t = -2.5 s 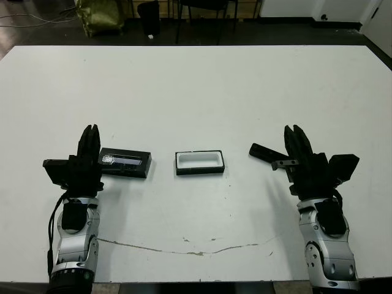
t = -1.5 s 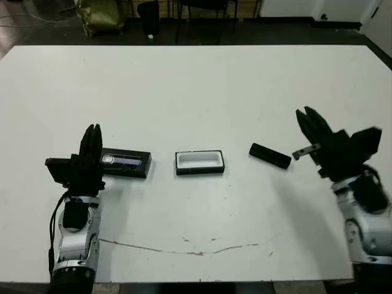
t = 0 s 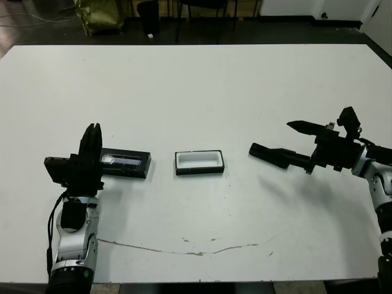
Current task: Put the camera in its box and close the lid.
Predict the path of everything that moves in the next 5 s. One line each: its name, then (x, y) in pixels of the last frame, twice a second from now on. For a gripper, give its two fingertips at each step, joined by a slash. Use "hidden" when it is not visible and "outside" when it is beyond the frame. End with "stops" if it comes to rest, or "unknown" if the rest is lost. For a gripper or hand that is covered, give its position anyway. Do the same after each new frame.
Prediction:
small black camera: (270, 156) (270, 156) (270, 156) (270, 156) (270, 156) (270, 156) (270, 156) (269, 156) (266, 147) (254, 126) (221, 128)
right gripper: (269, 150)/(287, 124) (265, 152)/(284, 125) (262, 155)/(280, 128) (257, 159)/(274, 131) (257, 172)/(273, 143) (263, 173)/(276, 149) (266, 169)/(275, 152) (268, 166)/(273, 153) (265, 156)/(270, 143) (254, 136)/(259, 122) (224, 138)/(225, 122)

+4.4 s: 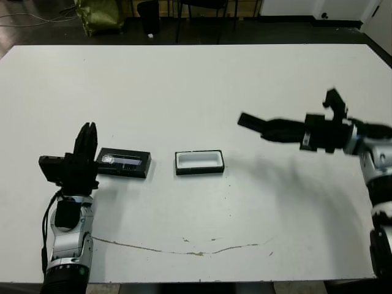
small black camera: (260, 126) (227, 128) (202, 135) (204, 145) (205, 151) (200, 156) stops
right gripper: (260, 136)/(265, 123) (230, 138)/(232, 122) (207, 145)/(206, 127) (209, 154)/(208, 137) (211, 159)/(209, 144) (206, 163)/(203, 149) (205, 165)/(202, 149) (204, 165)/(201, 149) (202, 165)/(200, 150) (203, 161)/(203, 146) (211, 139)/(219, 122)

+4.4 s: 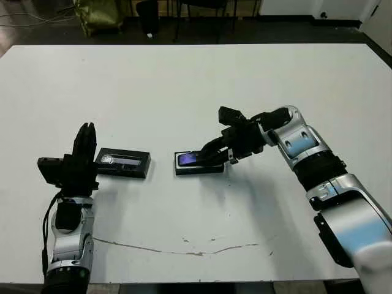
left gripper: (86, 123)/(92, 123) (87, 122)/(92, 122) (87, 122)/(93, 122) (88, 122)/(93, 122) (88, 122)/(94, 122) (89, 122)/(94, 122) (89, 122)/(94, 122) (89, 122)/(94, 122) (88, 123)/(94, 123) (66, 119)/(72, 120) (57, 109)/(64, 111)
right gripper: (201, 165)/(200, 151) (210, 143)/(215, 127) (218, 121)/(231, 103) (224, 107)/(241, 88) (215, 125)/(226, 113) (209, 142)/(214, 136) (210, 156)/(215, 148) (224, 142)/(229, 135) (246, 111)/(252, 107) (261, 113)/(268, 111) (273, 111)/(281, 110)

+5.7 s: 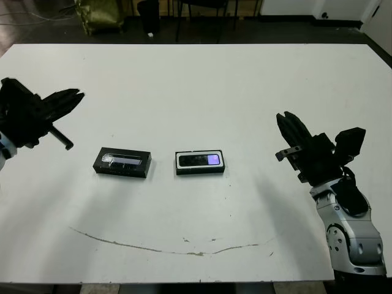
left gripper: (79, 90)/(85, 94) (102, 104)/(106, 135) (118, 114)/(116, 162) (118, 117)/(111, 157) (110, 114)/(111, 141) (99, 106)/(103, 115) (104, 109)/(105, 115) (110, 124)/(110, 130) (108, 133)/(108, 140) (105, 141)/(104, 147) (103, 147)/(102, 154)
right gripper: (277, 113)/(285, 111) (278, 114)/(286, 112) (278, 116)/(286, 114) (277, 118)/(285, 116) (277, 119)/(284, 117) (278, 120)/(285, 118) (278, 121)/(285, 119) stops

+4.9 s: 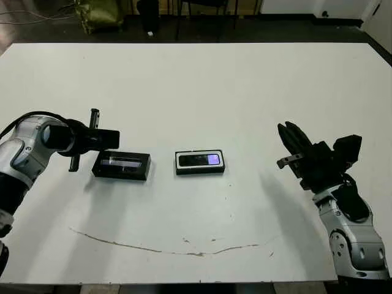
black box lid: (121, 166) (120, 174) (119, 176) (119, 176) (120, 177) (120, 177) (120, 177) (121, 181) (119, 193) (117, 201) (117, 201)
left gripper: (104, 145)/(102, 152) (103, 154)/(101, 161) (100, 153)/(99, 160) (95, 151)/(94, 158) (99, 149)/(98, 156) (102, 148)/(103, 155) (104, 154)/(104, 161) (105, 163)/(104, 170) (105, 173)/(105, 180) (101, 181)/(102, 187) (70, 138)/(75, 143)

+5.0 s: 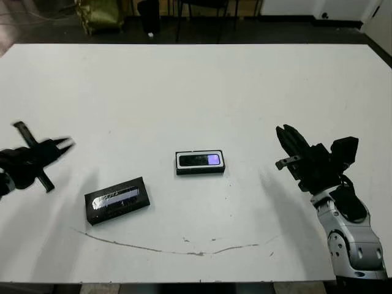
black box lid: (117, 201) (117, 201) (117, 201) (117, 201) (117, 201) (117, 201) (117, 201) (117, 199) (119, 187) (120, 175) (137, 148)
left gripper: (70, 138)/(75, 143) (49, 103)/(72, 126) (90, 137)/(105, 193) (99, 175)/(103, 232) (106, 181)/(112, 232) (111, 177)/(120, 225) (111, 179)/(122, 223) (109, 179)/(120, 218) (109, 172)/(118, 206) (110, 165)/(116, 194) (126, 140)/(131, 168)

